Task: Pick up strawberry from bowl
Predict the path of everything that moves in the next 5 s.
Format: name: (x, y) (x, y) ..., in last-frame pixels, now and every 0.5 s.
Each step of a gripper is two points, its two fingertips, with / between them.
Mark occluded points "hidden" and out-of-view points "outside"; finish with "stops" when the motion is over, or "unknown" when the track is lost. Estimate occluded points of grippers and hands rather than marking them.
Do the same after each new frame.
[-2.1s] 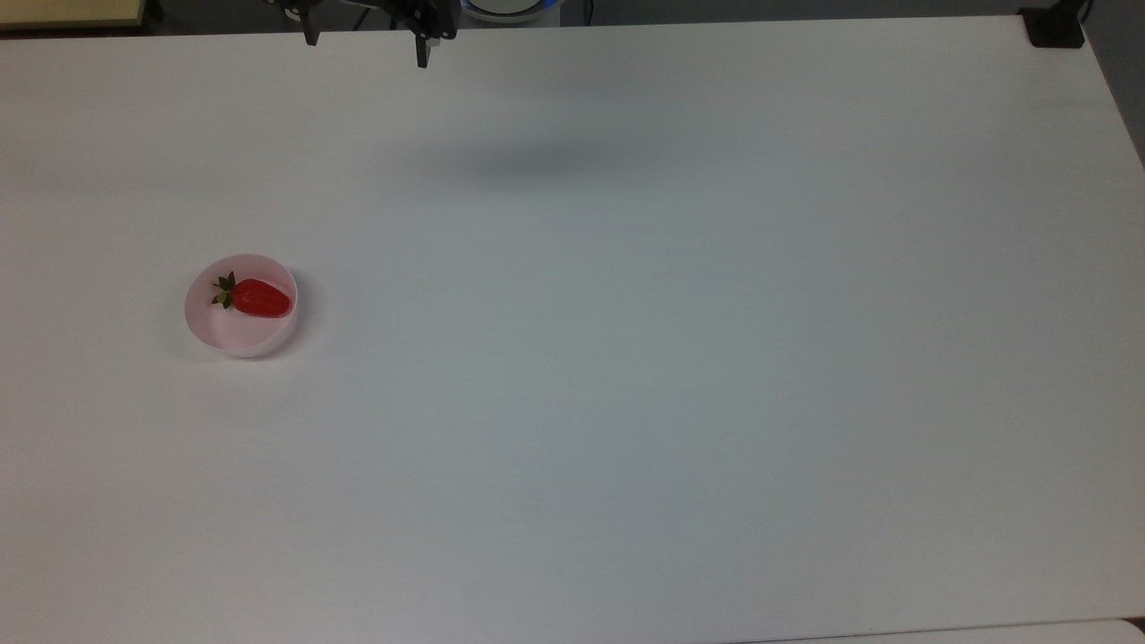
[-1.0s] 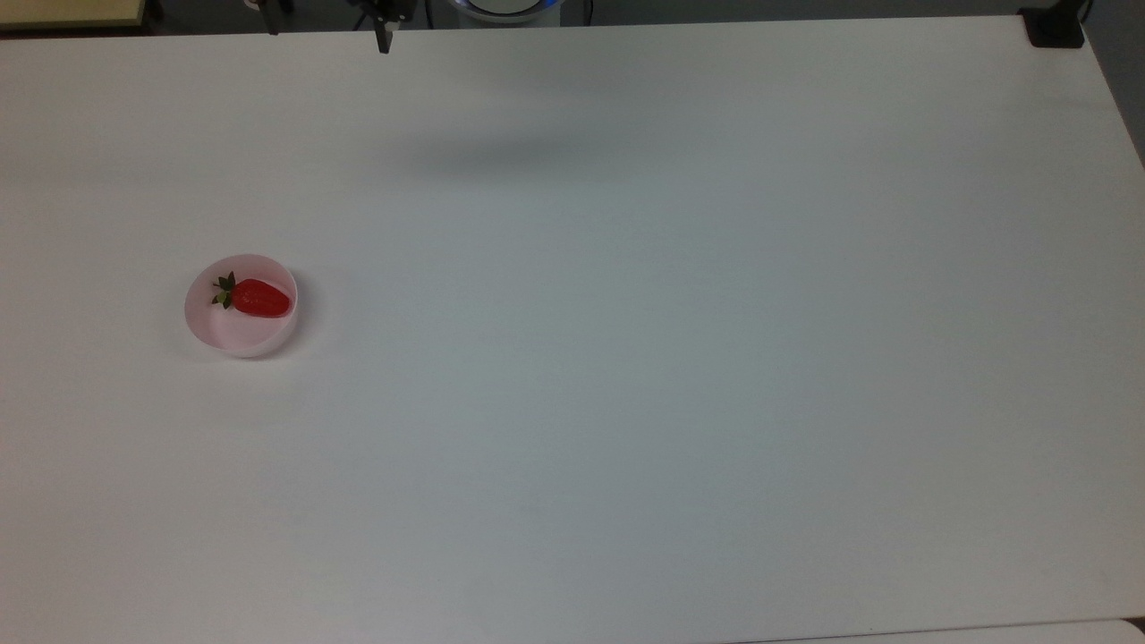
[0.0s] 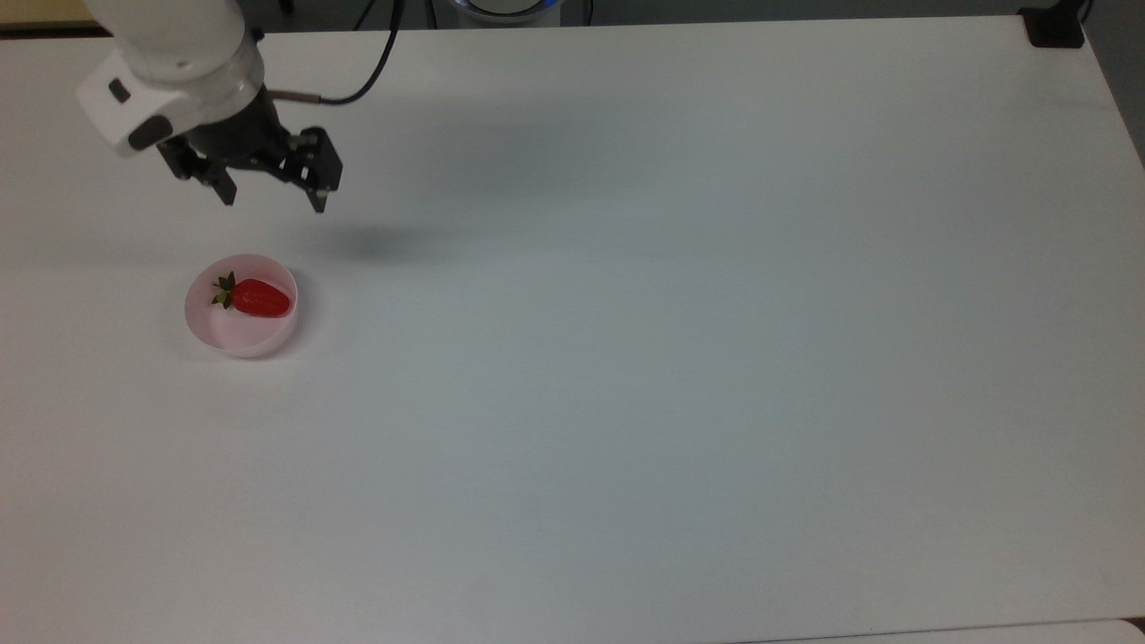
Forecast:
gripper: (235, 197)/(315, 206) (228, 233)/(289, 242) (207, 262)/(259, 271) (210, 287)/(258, 296) (210, 292)/(263, 300) (211, 295)/(270, 304) (223, 302)/(266, 308) (220, 303)/(259, 309) (218, 303)/(257, 309) (216, 304)/(267, 311) (220, 307)/(271, 314)

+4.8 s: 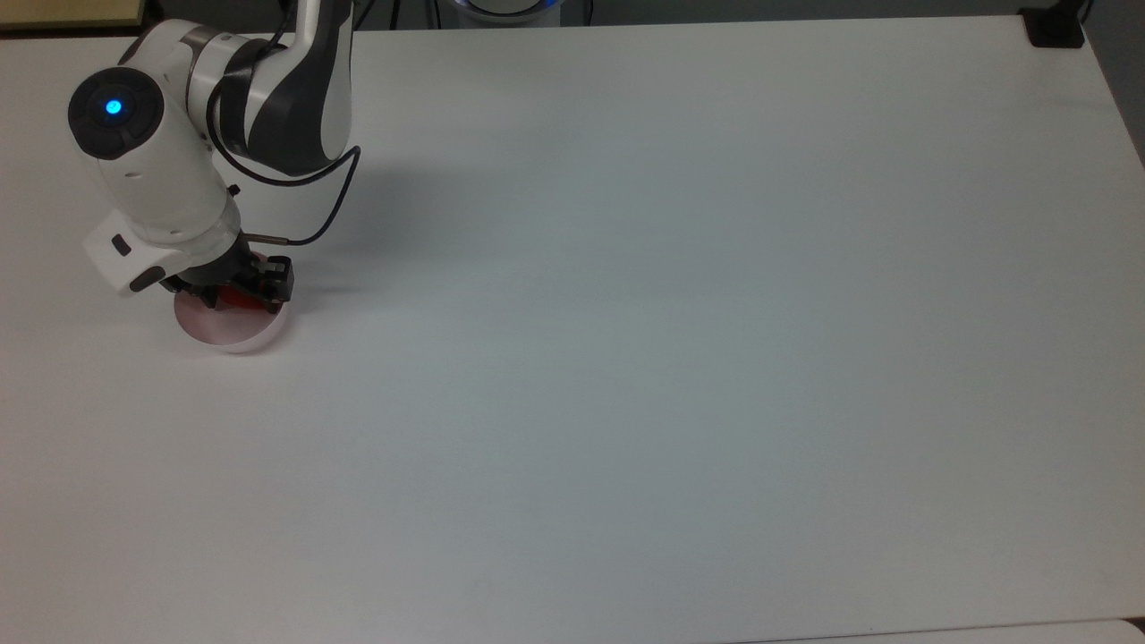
pink bowl: (231, 301) (231, 302) (231, 302) (230, 301) (226, 299) (225, 299) (225, 297) (225, 297) (225, 297) (222, 291) (225, 275)
gripper: (219, 306)/(273, 314) (222, 307)/(263, 313) (201, 288)/(244, 295) (195, 282)/(250, 291) (203, 294)/(262, 304) (206, 299)/(260, 309) (213, 301)/(254, 309) (198, 296)/(239, 304) (192, 291)/(253, 304) (220, 294)/(267, 306) (215, 293)/(252, 302)

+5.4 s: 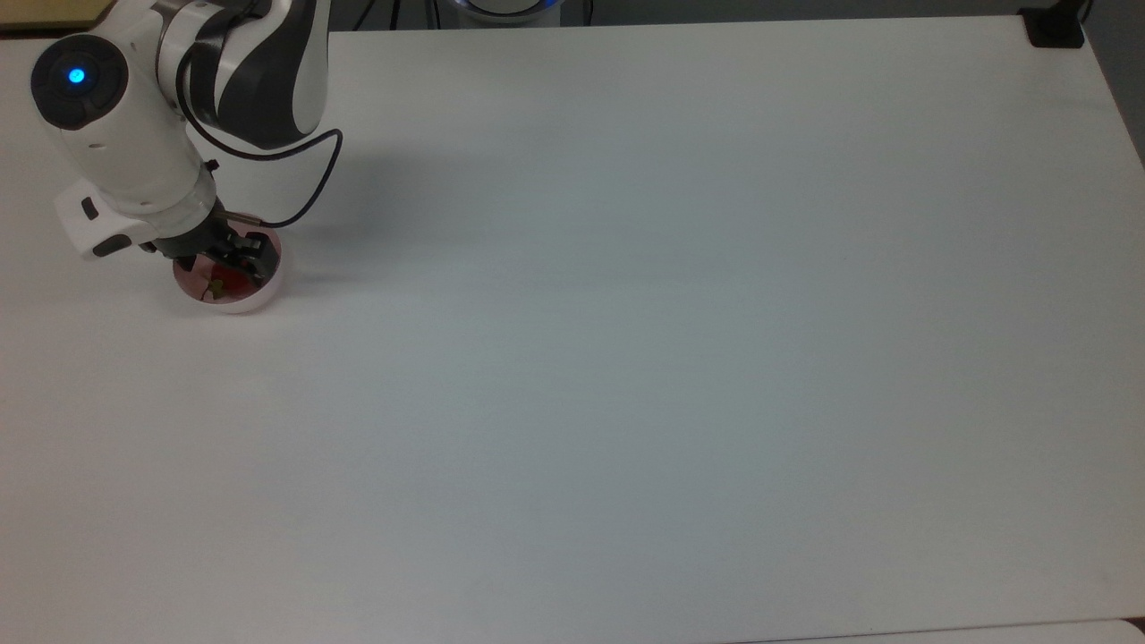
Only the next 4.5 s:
red strawberry: (229, 279) (227, 277) (216, 273) (207, 269) (195, 263) (141, 232) (97, 225) (92, 243) stops
gripper: (199, 270)/(260, 287) (217, 259)/(266, 284) (220, 262)/(250, 280) (207, 257)/(238, 274) (200, 254)/(231, 271) (166, 231)/(199, 246) (83, 197)/(117, 213) (58, 171)/(132, 203) (274, 62)/(374, 84) (383, 29)/(483, 52)

